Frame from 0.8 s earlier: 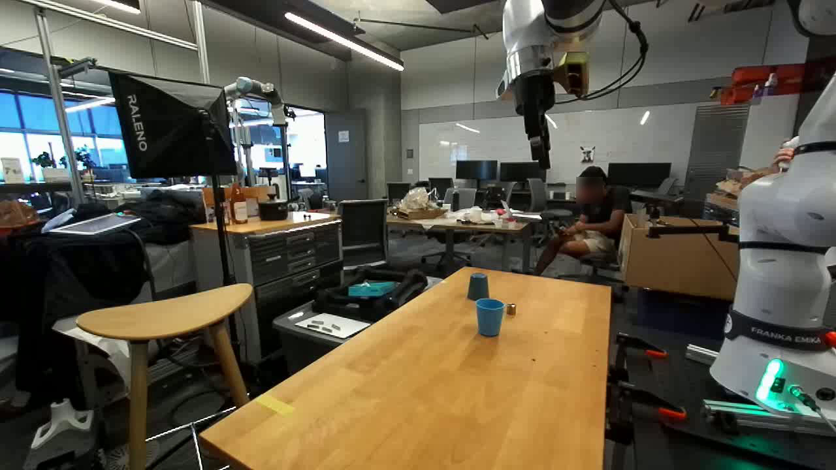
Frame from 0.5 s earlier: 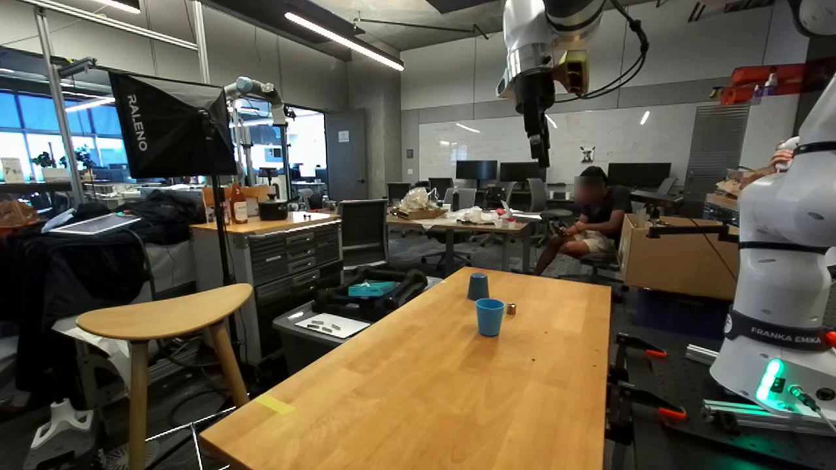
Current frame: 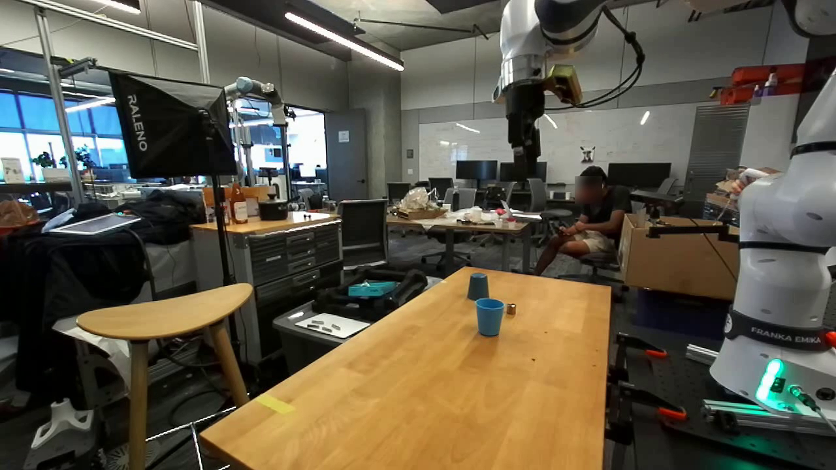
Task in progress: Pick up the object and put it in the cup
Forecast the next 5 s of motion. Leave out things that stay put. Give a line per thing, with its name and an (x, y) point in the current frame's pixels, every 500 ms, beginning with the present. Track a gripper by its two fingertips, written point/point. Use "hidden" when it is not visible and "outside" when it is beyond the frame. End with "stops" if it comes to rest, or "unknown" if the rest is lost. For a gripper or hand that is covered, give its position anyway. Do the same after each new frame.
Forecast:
gripper: (532, 176)/(522, 170) (506, 217)/(485, 218) (509, 267)/(484, 272) (510, 292)/(485, 299) (522, 303)/(496, 311) (512, 310)/(498, 313) (510, 311)/(500, 313) (498, 299)/(488, 301) (479, 276)/(469, 277) (493, 270)/(468, 273) (507, 288)/(480, 292)

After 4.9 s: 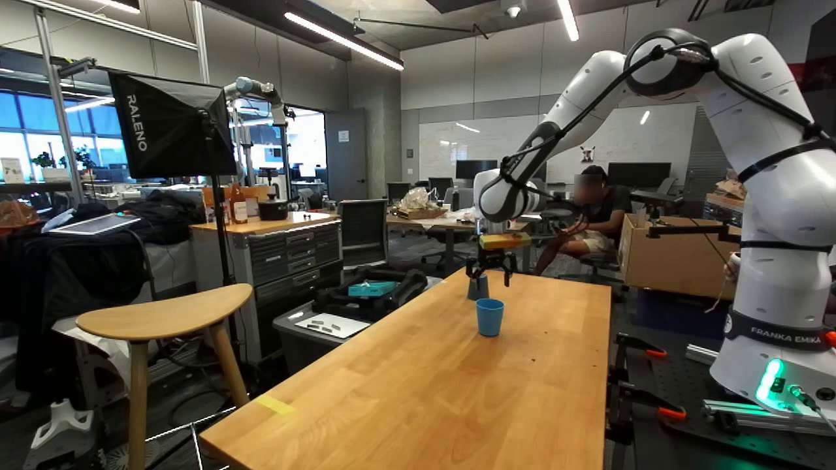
small wooden block: hidden hidden hidden hidden (489, 294) (478, 279) (482, 290) (490, 304) hidden hidden hidden
gripper: (505, 285)/(479, 289) (512, 301)/(486, 306) (512, 308)/(490, 311) (504, 311)/(495, 312) (493, 296)/(484, 297) (481, 280)/(472, 281) (487, 292)/(478, 294) (495, 307)/(486, 310) (497, 313)/(484, 316) (487, 307)/(485, 307) (483, 279)/(480, 280)

